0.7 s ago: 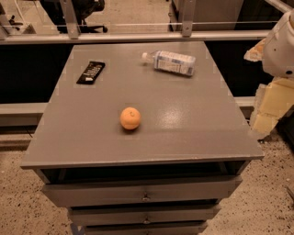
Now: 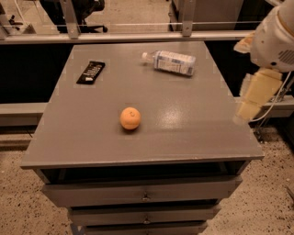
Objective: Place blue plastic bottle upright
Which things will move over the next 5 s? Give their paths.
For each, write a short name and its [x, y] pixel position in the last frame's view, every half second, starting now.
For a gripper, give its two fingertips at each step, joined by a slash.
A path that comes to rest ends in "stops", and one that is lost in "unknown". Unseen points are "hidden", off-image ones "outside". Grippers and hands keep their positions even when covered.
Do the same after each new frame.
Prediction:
clear plastic bottle with blue label: [170, 63] [170, 63] [170, 63] [170, 63] [170, 63] [170, 63] [171, 63] [173, 55] [180, 47] [190, 39] [196, 36]
robot gripper with yellow fingers: [238, 121]/[239, 106] [208, 98]/[210, 84] [178, 75]/[181, 62] [171, 75]/[174, 61] [163, 74]/[168, 60] [159, 75]/[164, 60] [163, 73]/[167, 62] [165, 63]/[169, 52] [171, 52]/[174, 42] [182, 43]/[183, 33] [190, 40]/[190, 30]

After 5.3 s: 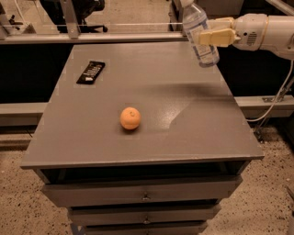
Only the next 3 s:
clear plastic bottle with blue label: [200, 34] [196, 43] [192, 54] [193, 60] [196, 62] [198, 62] [199, 59]
robot gripper with yellow fingers: [194, 39]/[193, 28] [191, 51]/[192, 40] [188, 63]/[189, 50] [190, 68]/[191, 55] [192, 69]/[194, 58] [194, 70]/[196, 59] [193, 72]/[195, 59]

